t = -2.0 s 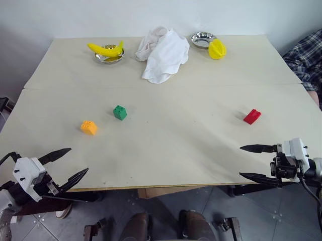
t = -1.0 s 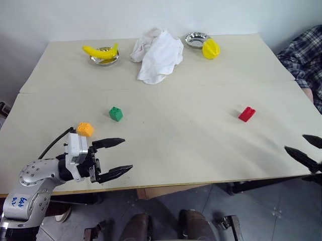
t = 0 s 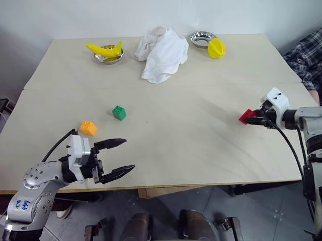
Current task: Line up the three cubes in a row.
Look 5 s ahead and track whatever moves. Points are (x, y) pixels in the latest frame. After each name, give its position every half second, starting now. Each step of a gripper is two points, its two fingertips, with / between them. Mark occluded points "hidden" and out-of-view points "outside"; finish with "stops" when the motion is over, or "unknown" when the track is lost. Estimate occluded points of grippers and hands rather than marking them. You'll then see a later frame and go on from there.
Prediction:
red toy brick: (248, 117) (227, 120) (209, 133) (206, 134) (208, 135) (211, 135) (213, 136) stops
green toy brick: (119, 113) (116, 113) (114, 114) (115, 114) (117, 113) (122, 112) (123, 111) (123, 111) (129, 108) (158, 119) (179, 136)
orange toy brick: (88, 128) (85, 129) (83, 130) (85, 130) (86, 129) (91, 126) (93, 125) stops
left gripper: (127, 141)/(135, 165) (125, 144)/(133, 169) (124, 146)/(132, 171) (123, 146)/(132, 171) (90, 146)/(106, 162) (67, 150)/(86, 161) (87, 123)/(103, 135) (111, 115)/(120, 122) (127, 108)/(132, 114) (156, 116)/(158, 126) (177, 132)/(178, 142)
right gripper: (250, 112)/(243, 119) (229, 114)/(226, 125) (208, 127)/(209, 138) (201, 128)/(204, 144) (232, 114)/(230, 136) (243, 135)/(238, 159) (241, 131)/(236, 156) (236, 129)/(230, 154) (239, 133)/(233, 158) (253, 138)/(247, 164) (257, 142)/(251, 169)

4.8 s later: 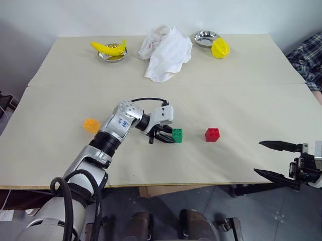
orange toy brick: (92, 126) (97, 123) (94, 125) (90, 127) (94, 125) (92, 125) (91, 125) (98, 124) (132, 132) (150, 134) (150, 135)
left gripper: (176, 132)/(176, 142) (180, 132)/(181, 142) (170, 120)/(170, 138) (136, 110)/(141, 133) (50, 153)/(73, 162) (57, 135)/(80, 139) (77, 126)/(92, 128) (94, 122)/(105, 126) (132, 128)/(136, 136) (151, 129)/(152, 140) (147, 122)/(148, 137)
right gripper: (259, 143)/(253, 169) (255, 142)/(249, 169) (248, 139)/(243, 165) (239, 134)/(235, 159) (221, 127)/(219, 154) (217, 129)/(218, 157) (216, 131)/(216, 159) (219, 133)/(217, 161) (236, 136)/(233, 163) (243, 136)/(239, 163) (241, 136)/(237, 163)

